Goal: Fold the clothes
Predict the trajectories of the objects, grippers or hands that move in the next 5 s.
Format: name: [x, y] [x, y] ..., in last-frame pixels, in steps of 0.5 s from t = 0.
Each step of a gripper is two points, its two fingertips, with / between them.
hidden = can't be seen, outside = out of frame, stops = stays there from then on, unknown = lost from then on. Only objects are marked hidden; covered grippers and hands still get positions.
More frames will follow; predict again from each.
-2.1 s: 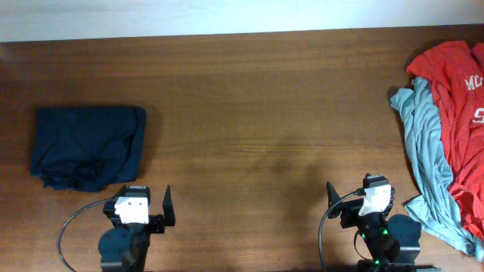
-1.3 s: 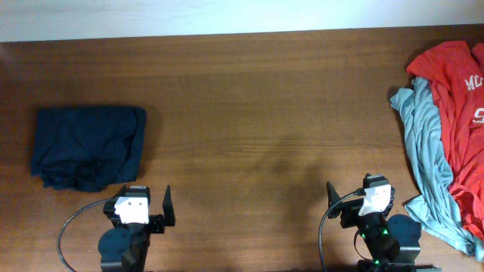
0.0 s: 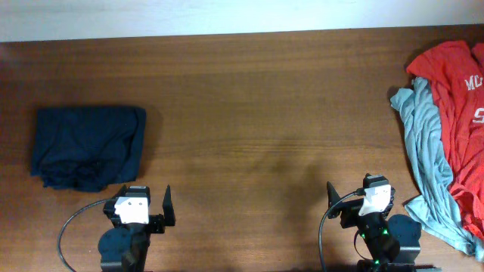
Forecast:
red T-shirt with white logo: [461, 117] [461, 117] [461, 117] [461, 117] [461, 117] [461, 117] [461, 117] [461, 117] [461, 117] [461, 117] [448, 129]
robot's left gripper: [122, 189]/[164, 189] [123, 187]/[165, 187] [132, 174]/[175, 182] [125, 134]/[169, 139] [138, 122]/[177, 125] [145, 124]/[183, 126] [148, 125]/[185, 128] stops
robot's right gripper: [329, 183]/[366, 176] [329, 183]/[366, 175] [324, 180]/[358, 169] [340, 154]/[378, 151] [379, 137]/[416, 158] [456, 179]/[473, 217] [469, 179]/[482, 211] [470, 184]/[482, 214] [471, 185]/[482, 215] [472, 203]/[472, 203] outside

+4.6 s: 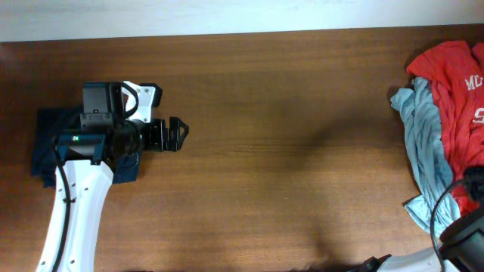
red T-shirt with white logo: [461, 117] [445, 132] [411, 125] [359, 117] [318, 131] [296, 156] [285, 169] stops
robot's left gripper: [149, 125]/[186, 128] [149, 125]/[186, 127] [149, 119]/[186, 123] [131, 116]/[172, 119] [121, 115]/[164, 116] [120, 108]/[163, 110] [125, 101]/[167, 105] [135, 100]/[176, 105] [161, 103]/[200, 115] [163, 105]/[200, 116] [168, 103]/[205, 115]
robot's right gripper: [472, 198]/[472, 199] [467, 85]/[467, 85] [337, 87]/[337, 87] [226, 114]/[226, 114] [197, 202]/[197, 201] [190, 251]/[190, 251] [177, 251]/[194, 220] [270, 109]/[306, 111] [277, 118]/[297, 126] [282, 123]/[283, 123] [272, 100]/[272, 100]

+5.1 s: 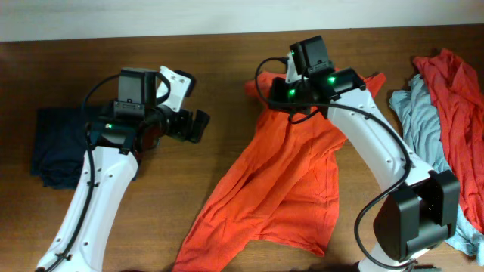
red T-shirt with white logo: [281, 169] [278, 167] [277, 166] [276, 164] [273, 162] [268, 159] [268, 159] [267, 159] [265, 158] stops
robot's left gripper: [172, 103]/[208, 117] [174, 105]/[210, 121] [172, 102]/[208, 119] [171, 103]/[208, 119] [157, 95]/[196, 109] [153, 95]/[194, 109] [169, 110]/[204, 119] [183, 103]/[202, 107] [165, 119]/[165, 119] [142, 108]/[144, 108] [133, 109]/[138, 108]
robot's right gripper: [266, 99]/[269, 100] [231, 96]/[248, 96] [276, 88]/[291, 91] [255, 112]/[263, 114] [217, 97]/[217, 97] [224, 102]/[238, 106] [294, 121]/[317, 125] [299, 125]/[323, 128] [302, 126]/[326, 129] [301, 145]/[326, 148] [305, 165]/[323, 168]

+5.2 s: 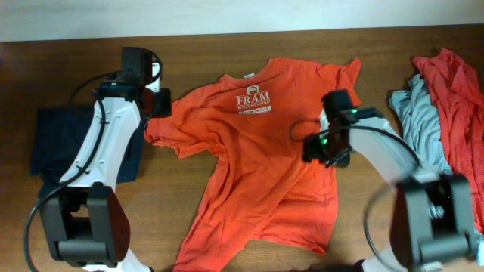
red T-shirt with white logo: [262, 158] [262, 158] [262, 158] [265, 162] [269, 165] [271, 167] [271, 167] [271, 167] [267, 167] [261, 166] [263, 163]
robot's left gripper: [151, 104]/[162, 103] [211, 107]/[220, 113] [213, 128]/[218, 131] [194, 125]/[199, 128] [187, 102]/[202, 109] [178, 102]/[195, 108] [179, 97]/[198, 105] [176, 106]/[195, 112] [183, 132]/[183, 132] [158, 121]/[158, 121] [152, 116]/[152, 116]
robot's right gripper: [303, 158]/[324, 161] [334, 106]/[357, 113] [329, 136]/[335, 138] [344, 160]/[344, 161] [349, 155]/[370, 163] [329, 137]/[354, 144] [323, 137]/[347, 143] [322, 138]/[346, 144] [318, 139]/[342, 144] [307, 175]/[330, 180] [325, 183]/[330, 185]

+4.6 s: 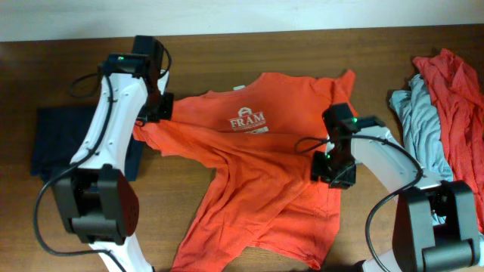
red T-shirt with white logo: [260, 166] [264, 162] [268, 157] [269, 156] [269, 156] [269, 156] [267, 152] [260, 142] [252, 131] [244, 120] [245, 119]
robot's left gripper: [154, 117]/[154, 117] [152, 116]/[152, 116] [151, 115]/[151, 115] [141, 106]/[162, 108] [213, 82]/[218, 86] [234, 106]/[234, 106] [225, 90]/[225, 90] [147, 83]/[147, 83] [150, 85]/[150, 85] [152, 87]/[152, 87] [152, 90]/[162, 92]
robot's right gripper: [313, 182]/[329, 186] [326, 180]/[330, 182] [371, 142]/[376, 145] [347, 140]/[357, 143] [316, 147]/[326, 149] [317, 148]/[327, 150] [317, 148]/[327, 150] [315, 152]/[326, 154] [309, 158]/[309, 158] [362, 127]/[362, 127] [377, 91]/[386, 94]

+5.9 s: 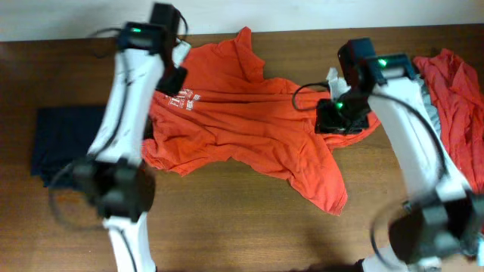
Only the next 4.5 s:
red T-shirt with white logo: [247, 118] [247, 118] [247, 118] [247, 118] [245, 121] [244, 122] [246, 125] [259, 131] [260, 145] [256, 153]
robot's left gripper: [155, 82]/[169, 87] [132, 111]/[158, 115] [169, 161]/[194, 161] [175, 168]/[194, 165] [181, 180]/[181, 180] [174, 176]/[174, 176] [164, 178]/[164, 178] [162, 189]/[162, 189] [157, 207]/[158, 207] [147, 192]/[165, 191]
robot's right gripper: [316, 130]/[332, 130] [351, 157]/[388, 162] [312, 187]/[344, 195] [306, 194]/[337, 201] [314, 188]/[347, 199] [321, 203]/[347, 214] [339, 215]/[339, 215] [391, 193]/[391, 193] [398, 205]/[398, 205] [395, 189]/[421, 207]

